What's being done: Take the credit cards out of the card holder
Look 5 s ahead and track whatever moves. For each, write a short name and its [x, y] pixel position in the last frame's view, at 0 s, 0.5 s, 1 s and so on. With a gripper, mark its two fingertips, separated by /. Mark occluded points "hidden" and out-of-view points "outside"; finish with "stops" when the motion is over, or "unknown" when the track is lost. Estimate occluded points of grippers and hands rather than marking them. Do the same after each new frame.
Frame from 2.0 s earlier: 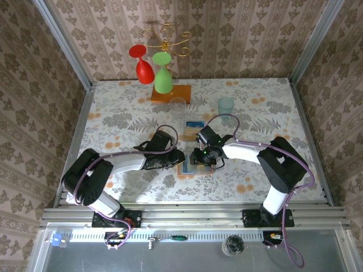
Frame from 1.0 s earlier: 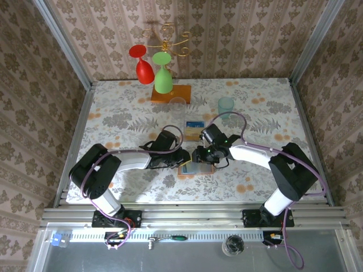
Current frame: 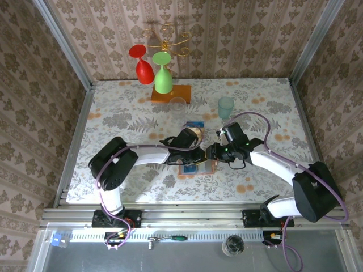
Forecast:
robot's left gripper: [203, 161]/[206, 159] [206, 158]/[210, 157] [205, 154]/[209, 152] [192, 156]/[195, 154] [185, 158]/[189, 156] [184, 158]/[187, 156] [183, 158]/[187, 156] [185, 159]/[188, 157] [185, 160]/[188, 159] [187, 161]/[189, 160] [187, 163]/[188, 162]
robot's right gripper: [207, 155]/[212, 156] [209, 154]/[214, 155] [210, 154]/[215, 155] [202, 158]/[207, 159] [195, 155]/[200, 156] [196, 155]/[201, 156] [196, 156]/[201, 157] [195, 154]/[201, 155] [193, 159]/[199, 160] [193, 160]/[198, 161] [192, 161]/[197, 162]

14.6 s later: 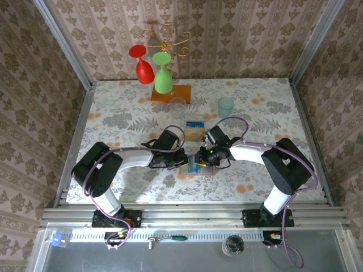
blue credit card: [195, 164] [195, 164] [195, 164] [195, 164] [198, 163] [201, 159] [203, 153] [205, 147] [200, 133] [198, 120] [197, 122]
robot's left gripper: [187, 162]/[187, 162] [187, 162]/[187, 162] [188, 163]/[188, 163] [188, 163]/[188, 163] [189, 162]/[189, 162] [188, 162]/[189, 162] [187, 159]/[188, 159] [178, 158]/[178, 158] [171, 159]/[171, 159] [167, 159]/[167, 158] [165, 159]/[165, 158]
robot's right gripper: [195, 162]/[198, 163] [196, 161]/[197, 162] [197, 162]/[199, 163] [198, 162]/[199, 162] [201, 161]/[202, 161] [206, 160]/[206, 160] [206, 152]/[206, 152] [207, 145]/[207, 145] [203, 130]/[203, 130] [199, 118]/[199, 118] [195, 115]/[195, 115]

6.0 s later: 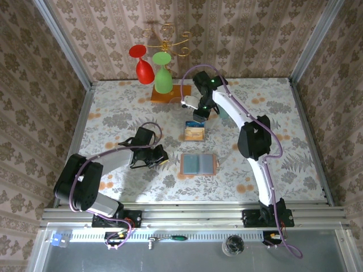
robot's left gripper: [167, 159]/[167, 159] [170, 158]/[171, 158] [180, 156]/[180, 155] [180, 157]/[181, 156] [182, 163]/[183, 163] stops
robot's right gripper: [197, 120]/[198, 117] [200, 128]/[203, 126] [200, 140]/[204, 140] [194, 150]/[198, 151] [195, 157]/[199, 158] [193, 159]/[197, 160] [192, 162]/[195, 163] [189, 162]/[193, 163] [193, 162]/[196, 163] stops

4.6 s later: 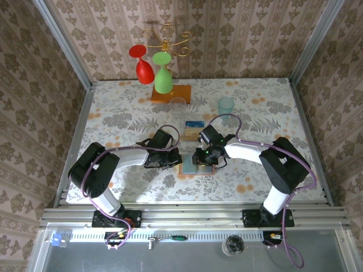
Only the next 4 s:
robot's left gripper: [181, 162]/[181, 162] [181, 162]/[181, 162] [181, 162]/[181, 162] [181, 162]/[181, 162] [181, 162]/[181, 162] [180, 159]/[181, 158] [183, 160]/[185, 159] [186, 161]/[188, 160] [189, 159]/[191, 158]

